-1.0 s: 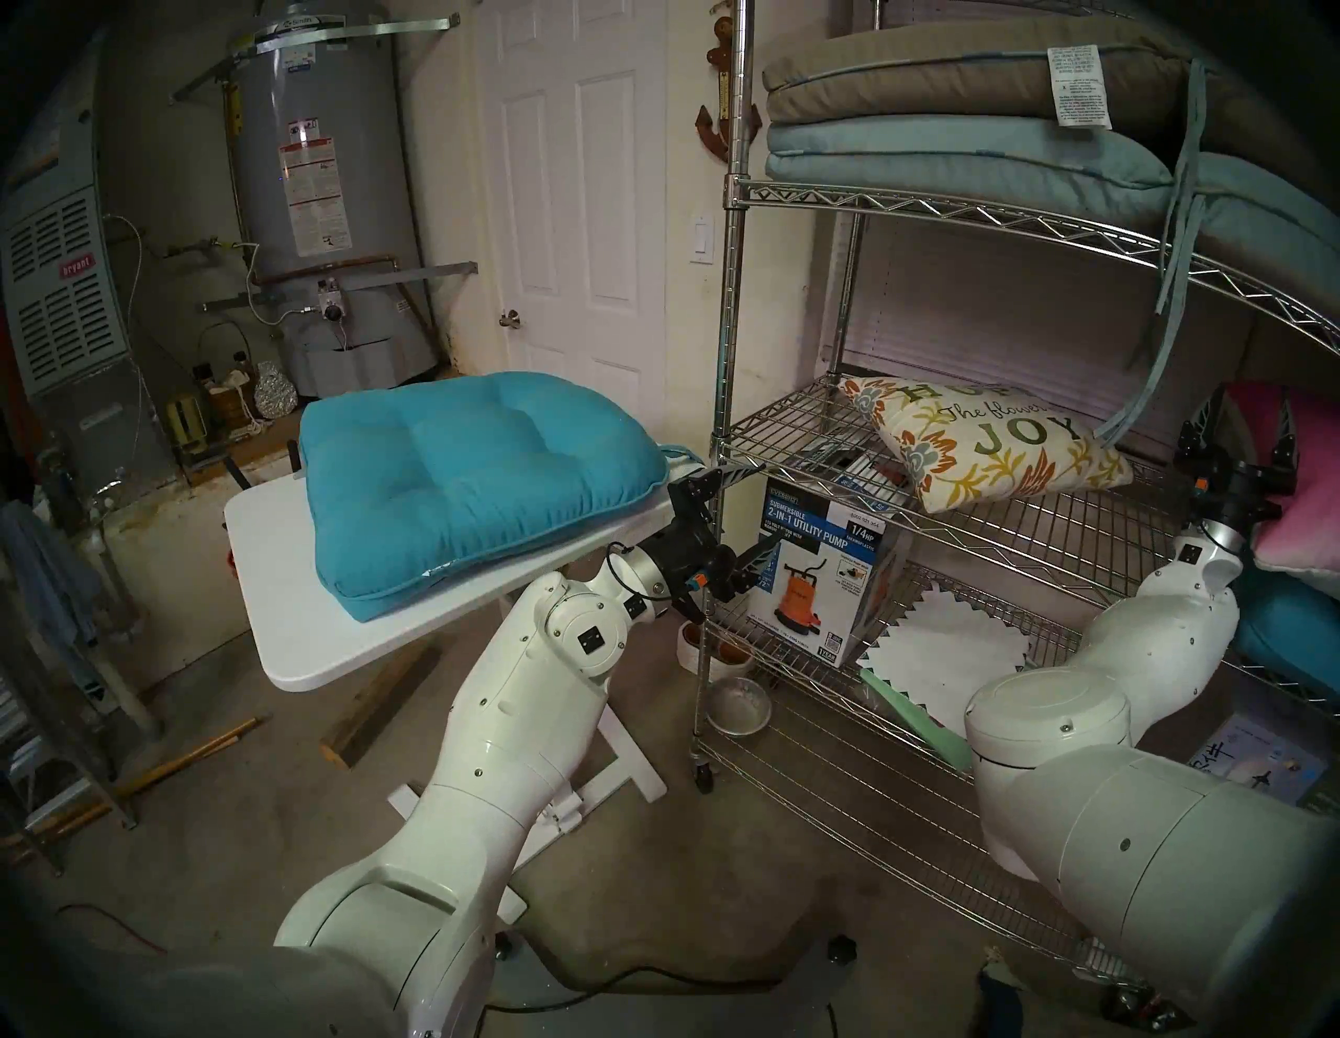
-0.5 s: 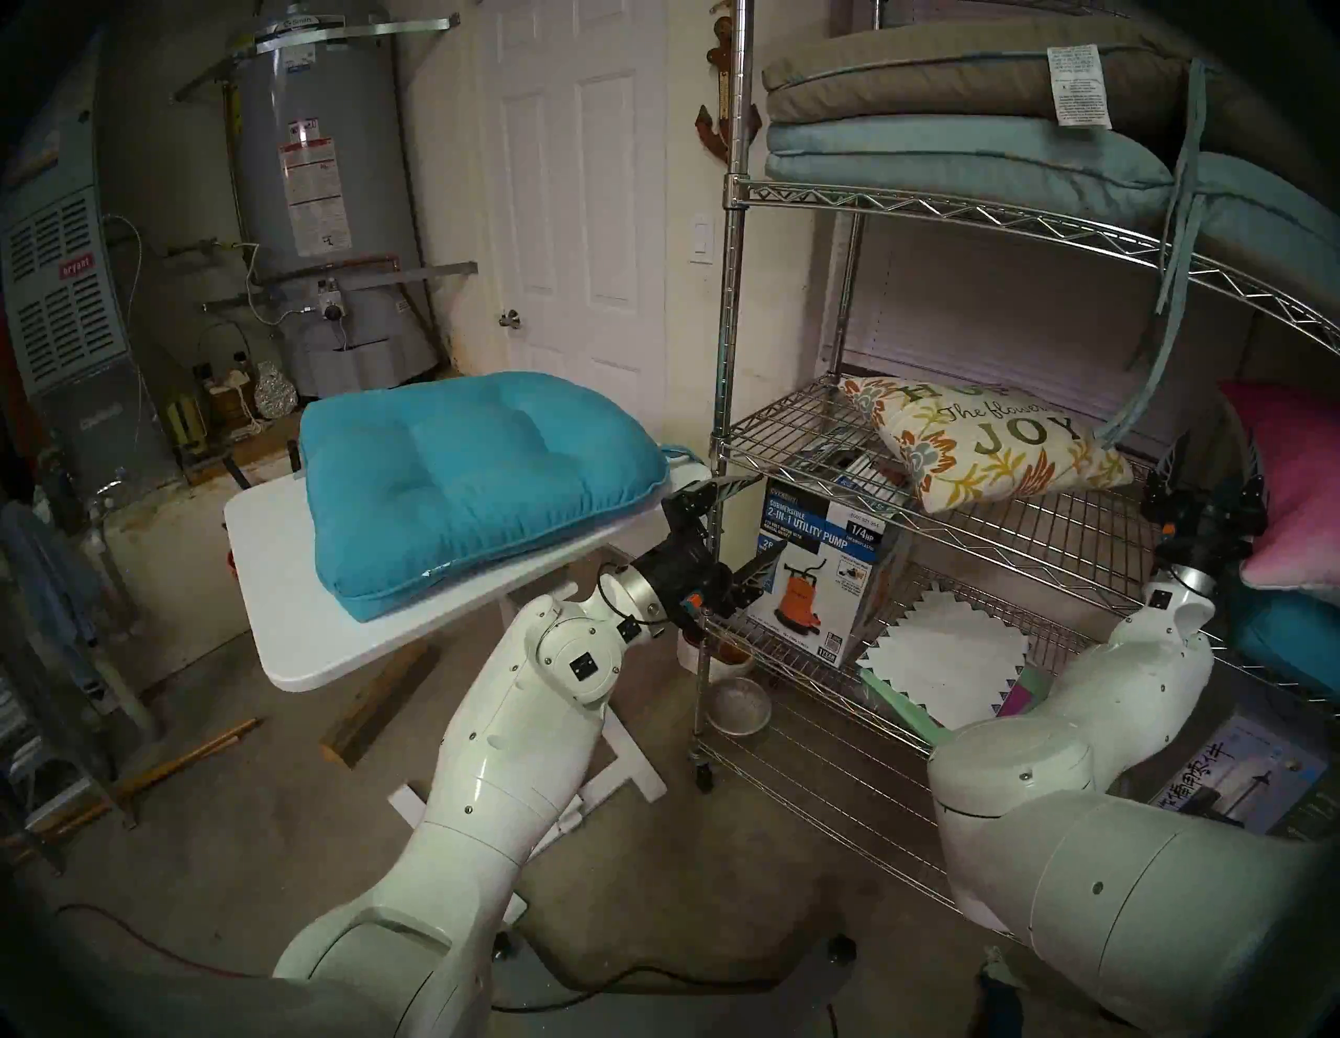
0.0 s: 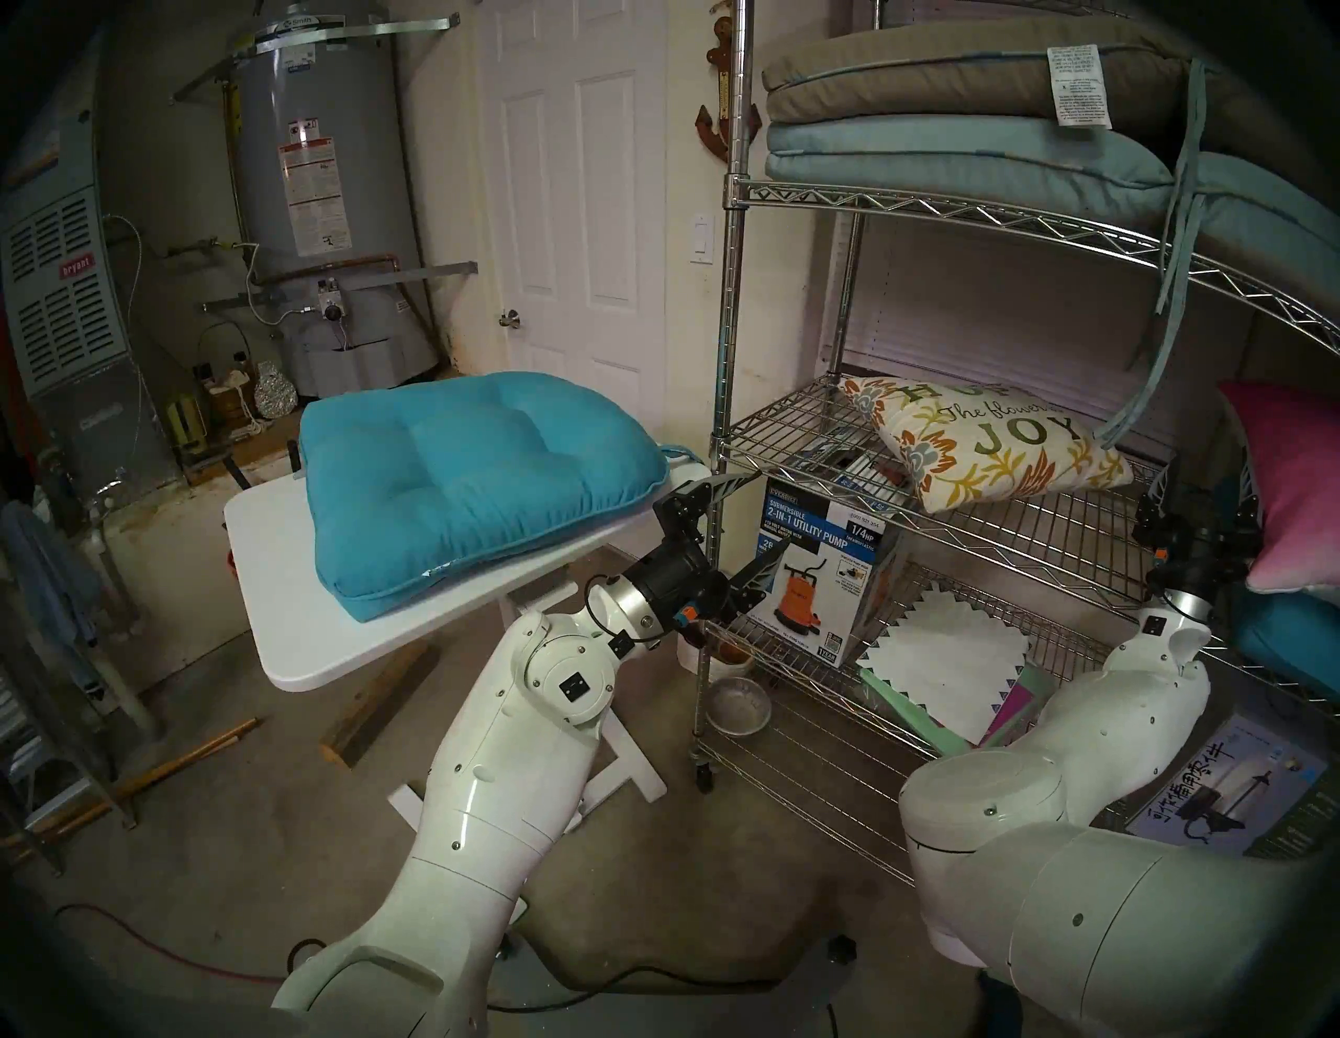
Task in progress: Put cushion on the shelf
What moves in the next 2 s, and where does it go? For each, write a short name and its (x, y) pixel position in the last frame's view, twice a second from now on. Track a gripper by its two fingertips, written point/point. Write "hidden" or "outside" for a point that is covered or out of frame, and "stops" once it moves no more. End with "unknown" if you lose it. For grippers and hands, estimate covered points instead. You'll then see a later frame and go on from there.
robot's left gripper: (759, 475)/(788, 538) (757, 474)/(791, 539) (756, 487)/(794, 553) (759, 503)/(800, 571) (743, 510)/(788, 579)
robot's right gripper: (1235, 459)/(1185, 458) (1242, 468)/(1196, 469) (1246, 478)/(1202, 479) (1246, 481)/(1200, 484) outside/(1213, 467)

